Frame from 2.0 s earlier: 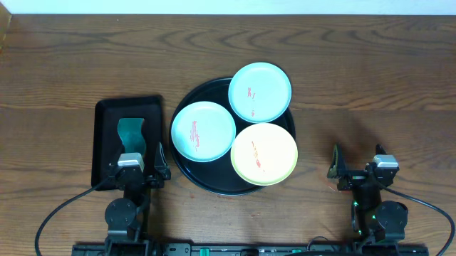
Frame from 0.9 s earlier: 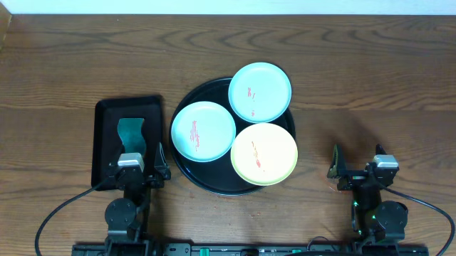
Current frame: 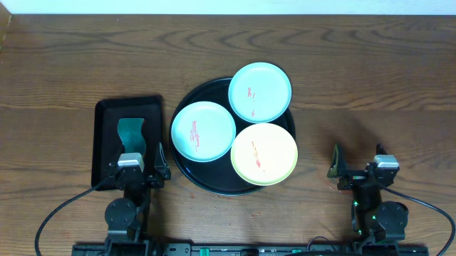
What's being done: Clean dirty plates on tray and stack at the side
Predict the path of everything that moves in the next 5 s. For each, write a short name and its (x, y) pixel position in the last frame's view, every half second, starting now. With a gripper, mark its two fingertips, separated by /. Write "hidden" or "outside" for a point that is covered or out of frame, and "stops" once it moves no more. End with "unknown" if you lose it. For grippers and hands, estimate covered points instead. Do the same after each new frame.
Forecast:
robot's left gripper: (125, 146)/(159, 144) (124, 148)/(158, 145) (116, 135)/(152, 133) (108, 124)/(148, 122) (122, 123)/(159, 123) (140, 124)/(174, 122) (89, 128)/(125, 113) (86, 128)/(121, 113) (92, 128)/(126, 115) (112, 134)/(139, 128) (123, 140)/(143, 135)
robot's right gripper: (338, 144)/(376, 145) (340, 141)/(379, 142) (347, 134)/(389, 135) (350, 106)/(394, 107) (333, 99)/(373, 99) (303, 84)/(331, 84) (246, 100)/(261, 100) (230, 127)/(240, 126) (233, 126)/(233, 126) stops

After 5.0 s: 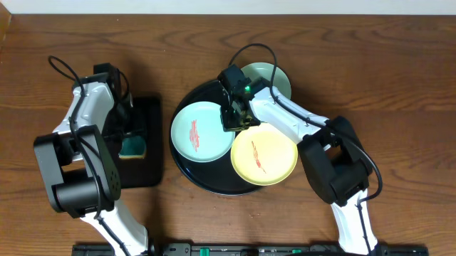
green and yellow sponge: (132, 138) (131, 140) (132, 142) (138, 134) (158, 130) (178, 127) (185, 124) (188, 122) (191, 119) (193, 139) (198, 138)
robot's left gripper: (123, 140)/(143, 135) (133, 141)/(136, 141) (133, 143)/(135, 142) (132, 131)/(135, 130) (135, 131)/(137, 130) (175, 121)/(178, 120) (191, 131)/(193, 130) (203, 119)/(205, 118) (185, 116)/(187, 115) (196, 145)/(198, 145) (199, 131)/(201, 131)

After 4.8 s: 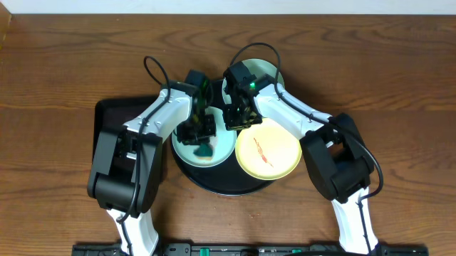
green and yellow sponge: (202, 144) (192, 129) (202, 131) (195, 134) (199, 134) (190, 127) (164, 119) (134, 121) (128, 123) stops
light blue plate: (204, 137) (203, 135) (203, 135) (203, 135) (203, 135) (203, 135) (202, 134) (202, 133) (205, 122) (209, 108) (214, 94)
robot's left gripper: (204, 143)/(207, 142) (186, 127)/(188, 126) (204, 138)/(206, 137) (188, 125)/(190, 124) (202, 140)/(204, 140) (196, 119)/(198, 118) (158, 108)/(160, 107) (123, 111)/(125, 110) (119, 119)/(122, 118) stops
robot's right gripper: (233, 126)/(233, 126) (232, 126)/(232, 126) (232, 126)/(232, 126) (232, 126)/(232, 126) (232, 126)/(232, 126) (232, 126)/(232, 126) (232, 126)/(232, 126) (232, 124)/(232, 124) (235, 103)/(235, 103) (234, 95)/(234, 95) (238, 94)/(238, 94)

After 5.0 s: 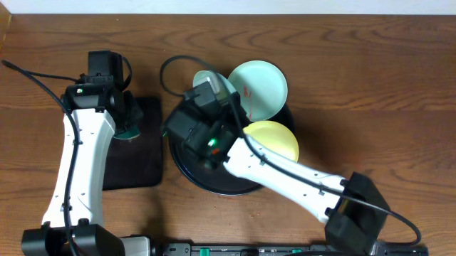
green and yellow sponge: (127, 126) (127, 126) (127, 126) (127, 126) (127, 126) (128, 126) (135, 125) (135, 125) (148, 125) (184, 127) (202, 147)
light blue plate: (214, 94) (234, 93) (292, 103) (328, 118) (345, 122) stops
yellow plate: (265, 151) (265, 151) (265, 151) (265, 151) (265, 151) (265, 151) (265, 151) (259, 153) (220, 149) stops
robot's left gripper: (119, 119)/(122, 118) (119, 119)/(122, 118) (119, 119)/(122, 118) (119, 119)/(122, 118) (119, 119)/(122, 118) (123, 119)/(126, 118) (131, 118)/(133, 117) (132, 118)/(134, 117) (145, 117)/(147, 116) (184, 120)/(187, 120) (215, 145)/(217, 145)
robot's right gripper: (238, 94)/(238, 94) (268, 81)/(268, 81) (358, 82)/(358, 82) (362, 120)/(362, 120) (368, 124)/(382, 129) (325, 118)/(341, 121) (289, 140)/(300, 139) (289, 144)/(289, 144) (252, 145)/(252, 145) stops

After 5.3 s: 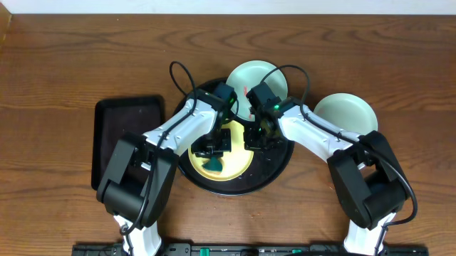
green and yellow sponge: (212, 159) (215, 157) (211, 144) (218, 151) (216, 152) (207, 157) (208, 156) (209, 156) (218, 143) (182, 134) (155, 124)
robot's left gripper: (214, 157)/(216, 157) (227, 151)/(229, 151) (206, 138)/(208, 138) (227, 153)/(229, 153) (201, 144)/(203, 143) (213, 159)/(215, 158) (208, 143)/(210, 142) (201, 154)/(203, 153) (216, 137)/(218, 137) (177, 129)/(180, 128) (149, 116)/(152, 115)
robot's right gripper: (252, 148)/(252, 148) (252, 148)/(252, 148) (251, 148)/(251, 148) (251, 148)/(251, 148) (251, 148)/(251, 148) (251, 148)/(251, 148) (251, 148)/(251, 148) (251, 148)/(251, 148) (251, 148)/(251, 148) (250, 148)/(250, 148) (258, 136)/(258, 136)

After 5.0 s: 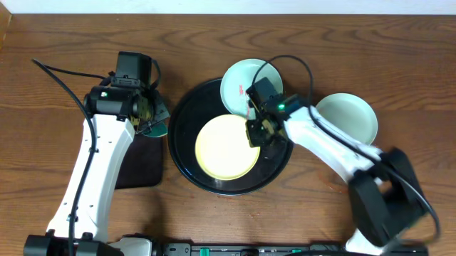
yellow plate: (227, 146) (237, 124) (248, 108) (254, 105) (254, 107) (296, 104) (346, 114) (345, 122) stops
robot's right gripper: (258, 136)/(258, 136) (269, 117)/(269, 117) (272, 108)/(272, 108) (275, 105)/(275, 105) (276, 111)/(276, 111) (330, 106)/(330, 106) (378, 125)/(378, 125) (376, 132)/(383, 136) (354, 97)/(373, 106) (281, 61)/(300, 61) (271, 71)/(284, 70)

